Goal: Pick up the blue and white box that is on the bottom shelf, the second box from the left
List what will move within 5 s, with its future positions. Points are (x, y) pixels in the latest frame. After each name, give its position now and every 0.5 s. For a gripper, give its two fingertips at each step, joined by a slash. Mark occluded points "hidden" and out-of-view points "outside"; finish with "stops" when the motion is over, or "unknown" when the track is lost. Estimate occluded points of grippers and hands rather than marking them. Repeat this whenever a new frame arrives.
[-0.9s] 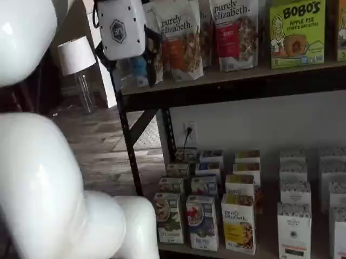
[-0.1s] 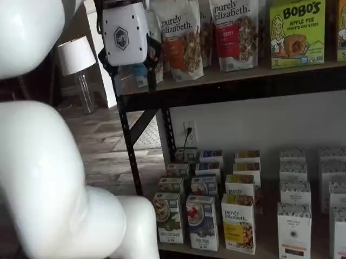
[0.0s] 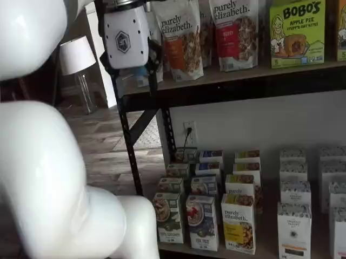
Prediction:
gripper: (121, 93)/(151, 91) (130, 103)/(159, 101) (141, 123)/(168, 122) (147, 146)/(173, 146) (148, 163)/(172, 164) (151, 171)/(175, 171) (154, 175)/(177, 176) (156, 177)/(178, 178) (162, 181)/(183, 181) (167, 187)/(187, 187) (170, 194)/(191, 194)

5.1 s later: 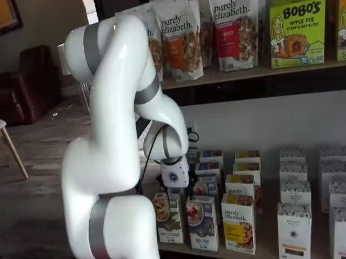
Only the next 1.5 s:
gripper: (171, 195)/(191, 195) (175, 198)/(195, 197) (179, 198)/(198, 197) (183, 195)/(202, 195)

